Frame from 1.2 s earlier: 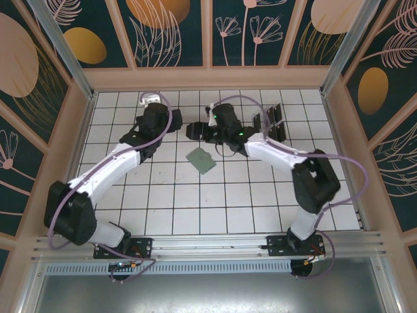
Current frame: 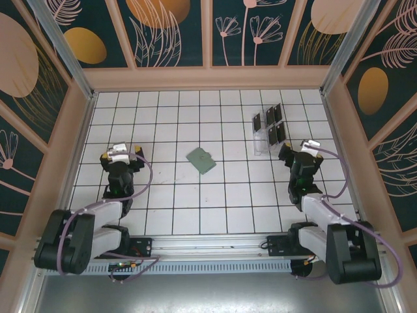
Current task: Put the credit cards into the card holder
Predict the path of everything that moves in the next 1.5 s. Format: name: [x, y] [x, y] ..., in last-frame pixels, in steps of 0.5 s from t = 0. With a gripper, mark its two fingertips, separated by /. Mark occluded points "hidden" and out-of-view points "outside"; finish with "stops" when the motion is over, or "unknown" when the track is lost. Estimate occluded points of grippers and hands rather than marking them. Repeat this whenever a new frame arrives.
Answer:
robot's left gripper: [110, 151]/[134, 147] [114, 147]/[137, 144] [112, 142]/[136, 139] [112, 142]/[136, 139]
robot's right gripper: [290, 145]/[312, 153] [284, 149]/[306, 154] [287, 138]/[309, 144] [287, 139]/[309, 145]

